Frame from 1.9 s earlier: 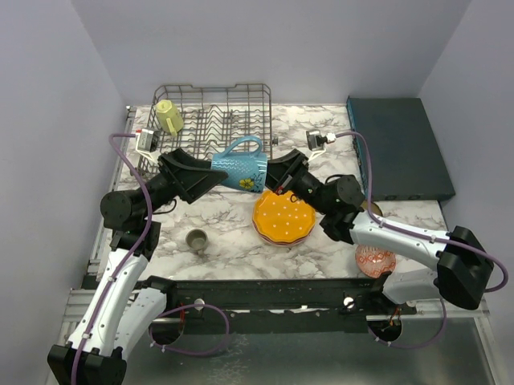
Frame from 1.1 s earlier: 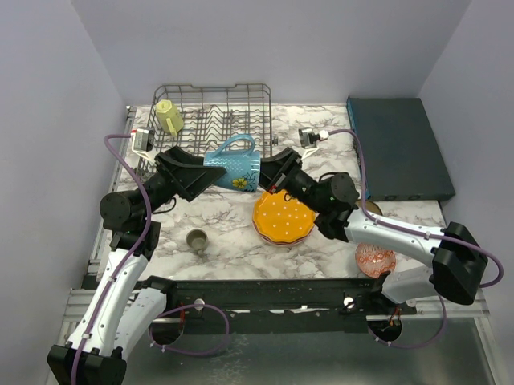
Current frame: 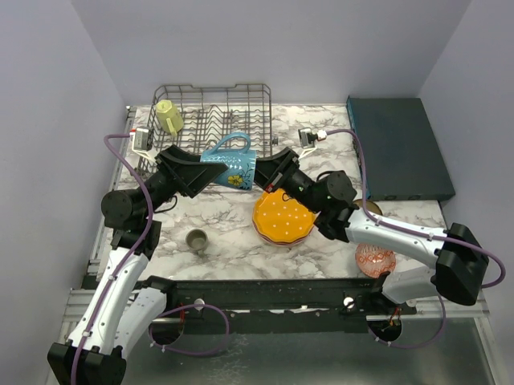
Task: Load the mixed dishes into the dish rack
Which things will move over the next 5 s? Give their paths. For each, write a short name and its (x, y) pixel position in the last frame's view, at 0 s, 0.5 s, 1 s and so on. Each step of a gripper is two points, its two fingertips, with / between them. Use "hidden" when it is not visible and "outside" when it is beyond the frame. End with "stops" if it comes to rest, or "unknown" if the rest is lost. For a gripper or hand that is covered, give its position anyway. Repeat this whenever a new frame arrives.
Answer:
blue flowered mug: (230, 166) (233, 167) (234, 166) (231, 157) (227, 146) (208, 141) (190, 143) (180, 145) (171, 146) stops
robot's left gripper: (226, 157)/(225, 163) (227, 157)/(226, 163) (228, 156)/(229, 161) (223, 148)/(230, 152) (211, 141)/(226, 140) (188, 135)/(209, 131) (175, 137)/(198, 133) (163, 138)/(185, 137) (153, 136)/(173, 134) stops
robot's right gripper: (236, 161)/(236, 160) (246, 159)/(247, 157) (260, 161)/(261, 159) (273, 163)/(276, 162) (283, 171)/(288, 171) (291, 180)/(297, 181) (296, 186)/(302, 186) (304, 187)/(310, 188) stops

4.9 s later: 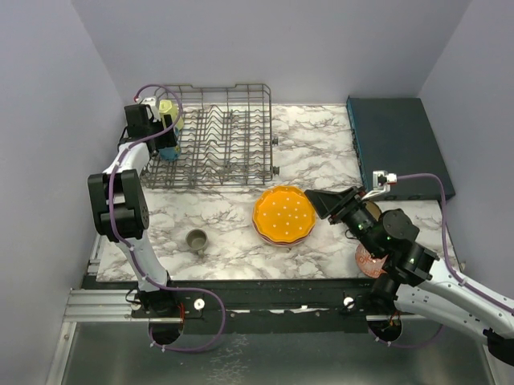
robot's left gripper: (154, 140)/(173, 138) (155, 140)/(173, 138) (155, 141)/(173, 139) (155, 141)/(173, 139) (154, 141)/(174, 139) (152, 139)/(175, 136) (151, 138)/(175, 135) (143, 129)/(169, 126) (144, 128)/(169, 120) (169, 127)/(196, 121) (166, 149)/(192, 137)
robot's right gripper: (306, 189)/(313, 190) (302, 190)/(311, 190) (302, 189)/(312, 190) (303, 189)/(312, 189) (302, 189)/(312, 190) (302, 189)/(312, 190) (303, 189)/(313, 190) (302, 193)/(311, 194) (289, 204)/(300, 203) (257, 207)/(271, 203) (236, 212)/(249, 207)

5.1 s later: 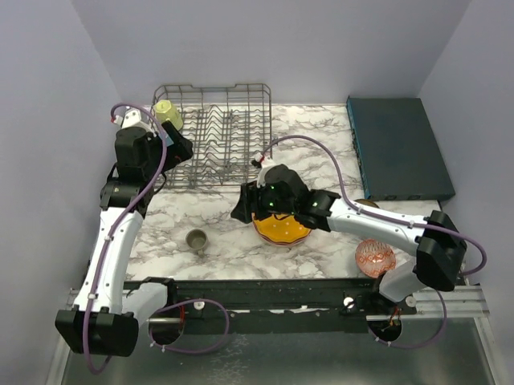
small grey cup: (197, 240) (197, 240) (197, 240) (197, 240) (198, 240) (201, 240) (214, 242) (225, 236) (238, 220) (252, 203) (257, 196)
robot's left gripper: (164, 154)/(190, 142) (158, 172)/(184, 161) (139, 178)/(165, 162) (135, 181)/(160, 164) (135, 182)/(161, 164) (135, 183)/(161, 165) (137, 182)/(163, 165) (153, 177)/(178, 164) (175, 172)/(199, 165) (202, 171)/(221, 172) (218, 175)/(229, 175)
robot's right gripper: (231, 215)/(245, 209) (212, 226)/(226, 219) (203, 230)/(216, 223) (203, 240)/(214, 233) (203, 237)/(209, 233) (209, 236)/(209, 235) (223, 237)/(223, 237) (230, 230)/(230, 230) (246, 213)/(246, 213) (260, 198)/(260, 198) (267, 190)/(267, 190)

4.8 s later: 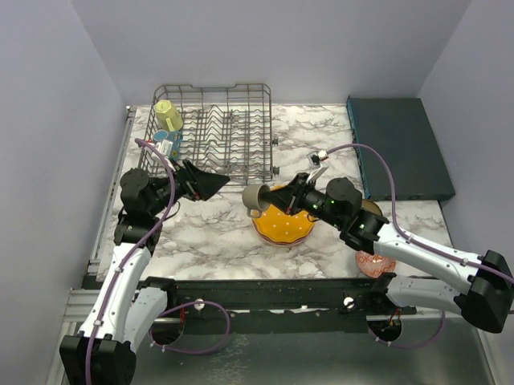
small grey cup: (256, 198) (259, 192) (248, 191) (238, 189) (234, 188) (233, 187) (232, 186) (232, 185) (233, 187) (235, 184) (232, 171)
robot's left gripper: (215, 174)/(229, 176) (222, 178)/(227, 172) (225, 182)/(224, 169) (228, 181)/(223, 169) (230, 183)/(224, 170) (231, 183)/(225, 171) (231, 183)/(225, 174) (231, 182)/(226, 175) (231, 183)/(227, 176) (233, 181)/(230, 173) (232, 171)/(234, 163)
robot's right gripper: (265, 193)/(265, 193) (267, 186)/(267, 186) (255, 186)/(255, 186) (243, 184)/(243, 184) (238, 182)/(238, 181) (237, 181)/(237, 181) (236, 180)/(236, 180) (237, 179)/(237, 179) (241, 178)/(242, 175) (252, 180)/(254, 176) (266, 187)/(270, 183)

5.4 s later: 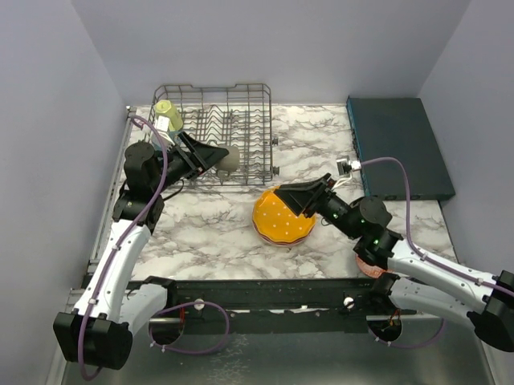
small grey cup: (227, 159) (204, 152) (181, 155) hidden hidden hidden hidden hidden (163, 168) stops
robot's left gripper: (217, 156)/(226, 150) (191, 150)/(204, 143) (167, 151)/(182, 142) (150, 154)/(164, 140) (146, 159)/(156, 143) (148, 162)/(157, 147) (151, 165)/(160, 151) (149, 169)/(157, 155) stops
robot's right gripper: (276, 189)/(280, 185) (284, 192)/(289, 188) (286, 193)/(292, 189) (286, 193)/(292, 189) (285, 194)/(292, 190) (284, 195)/(290, 191) stops

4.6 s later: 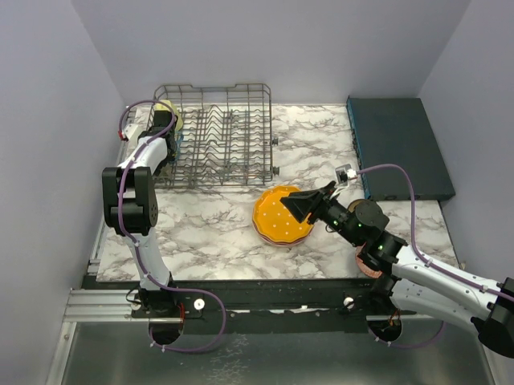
robot's left gripper: (151, 171)/(159, 157) (152, 171)/(160, 157) (152, 171)/(160, 157) (151, 172)/(160, 157) (150, 173)/(160, 157) (149, 169)/(161, 153) (157, 159)/(173, 145) (166, 154)/(189, 138) (176, 163)/(200, 152) (181, 171)/(204, 159) (185, 181)/(207, 170)
robot's right gripper: (282, 197)/(290, 193) (282, 197)/(290, 193) (282, 197)/(289, 193) (283, 198)/(291, 195) (284, 199)/(291, 195) (284, 201)/(292, 198) (291, 203)/(299, 200) (296, 203)/(306, 201) (298, 202)/(311, 200) (304, 192)/(322, 190) (280, 177)/(299, 173)

